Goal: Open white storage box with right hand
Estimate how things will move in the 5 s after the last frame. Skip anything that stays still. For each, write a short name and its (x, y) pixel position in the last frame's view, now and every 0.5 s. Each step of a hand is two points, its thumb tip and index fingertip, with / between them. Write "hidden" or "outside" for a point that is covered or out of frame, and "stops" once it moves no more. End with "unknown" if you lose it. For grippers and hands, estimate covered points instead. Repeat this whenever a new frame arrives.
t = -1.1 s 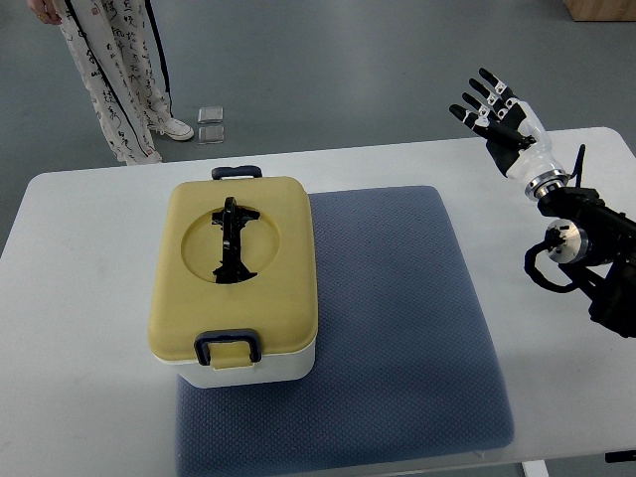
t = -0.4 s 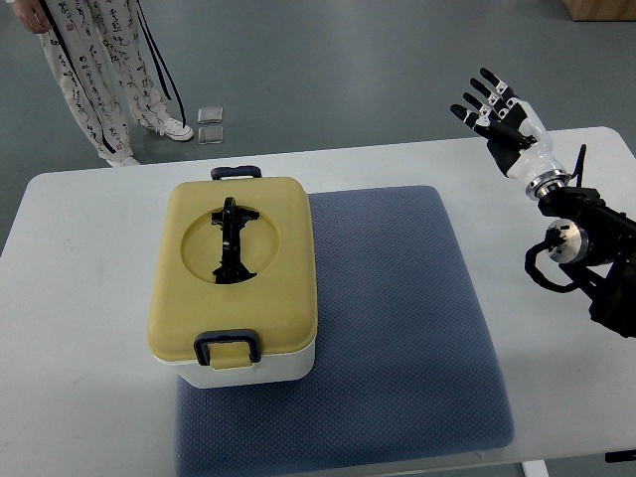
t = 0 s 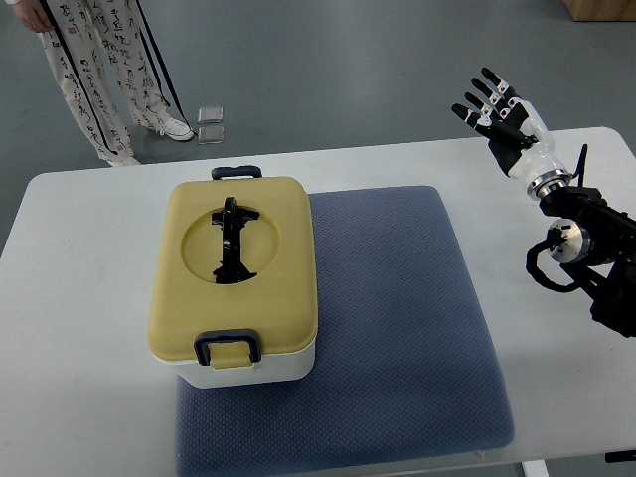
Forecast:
yellow lid with black handle: (235, 264) (235, 264) (235, 264) (235, 264) (235, 264) (235, 264) (235, 264) (235, 264) (234, 264) (236, 255) (297, 164)
white and black robot right hand: (476, 127)/(483, 70) (476, 127)/(484, 70) (479, 125)/(486, 67) (420, 95)/(435, 22) (345, 140)/(296, 56) (293, 205)/(195, 158) (270, 247)/(180, 228) (249, 251)/(199, 250) (242, 247)/(217, 258) (244, 237)/(216, 248) (315, 141)/(284, 145)

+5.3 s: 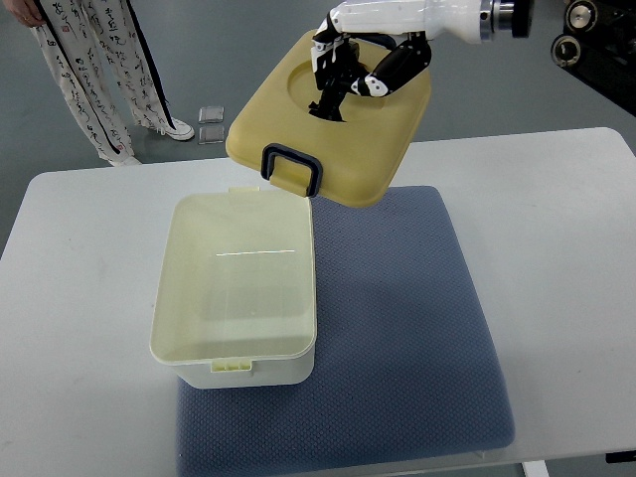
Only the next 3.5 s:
yellow lid with black handle: (331, 113) (431, 120) (462, 163) (435, 225) (425, 239) stops
white and black robot right hand: (354, 87)/(322, 87) (451, 99)/(424, 94) (481, 146)/(456, 139) (454, 206)/(430, 197) (435, 240)/(398, 200) (432, 202)/(410, 136) (457, 167)/(449, 99) (496, 138)/(497, 78)
human hand: (41, 19)/(37, 27) (40, 19)/(36, 27) (40, 18)/(36, 26) (41, 15)/(37, 23) (53, 11)/(49, 18) outside outside outside

